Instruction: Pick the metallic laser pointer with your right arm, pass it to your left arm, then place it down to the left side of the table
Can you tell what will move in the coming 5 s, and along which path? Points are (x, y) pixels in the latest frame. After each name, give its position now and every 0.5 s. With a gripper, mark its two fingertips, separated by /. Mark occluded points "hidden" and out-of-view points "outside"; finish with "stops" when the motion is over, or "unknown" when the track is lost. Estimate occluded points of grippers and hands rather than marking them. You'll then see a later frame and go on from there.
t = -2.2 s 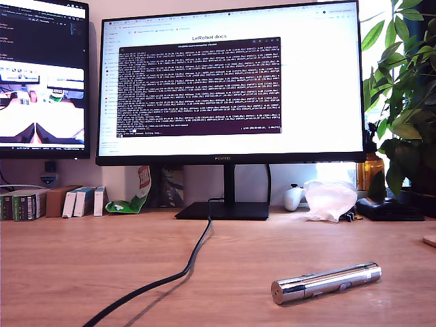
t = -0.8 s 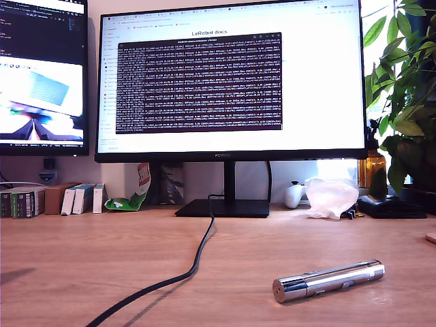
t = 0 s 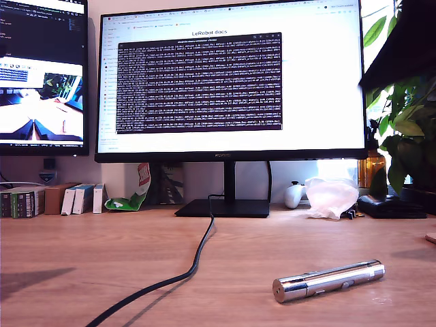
metallic laser pointer: (328, 282) (328, 282) (328, 282) (328, 282) (328, 282) (329, 282) (331, 283) (293, 255) (213, 190) hidden hidden
right gripper: (360, 84)/(363, 88) (354, 154)/(360, 157) (345, 204)/(355, 207) (331, 225)/(348, 230) (318, 245)/(341, 253) (317, 263)/(338, 273) (317, 280)/(335, 292) (278, 252)/(284, 260) (204, 183)/(206, 189) outside outside

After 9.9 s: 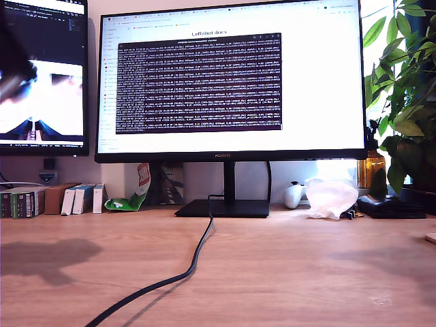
metallic laser pointer: hidden hidden hidden (15, 222) (16, 227) (16, 232) (18, 239) (21, 249) stops
left gripper: outside outside outside (27, 226)/(38, 223) (28, 231)/(39, 228) (29, 236)/(39, 234) (30, 238)/(41, 235) (36, 229)/(48, 225) (66, 173)/(72, 171) (97, 130)/(102, 129) (75, 63)/(80, 62)

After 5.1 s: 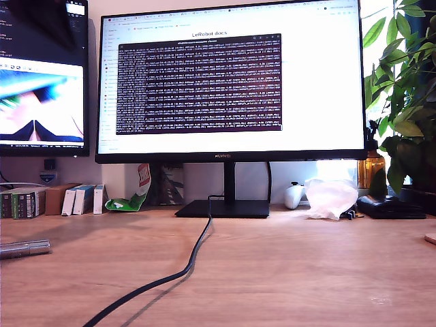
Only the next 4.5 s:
left gripper: (71, 50)/(76, 48) (22, 45)/(27, 43) outside outside outside outside outside outside outside outside

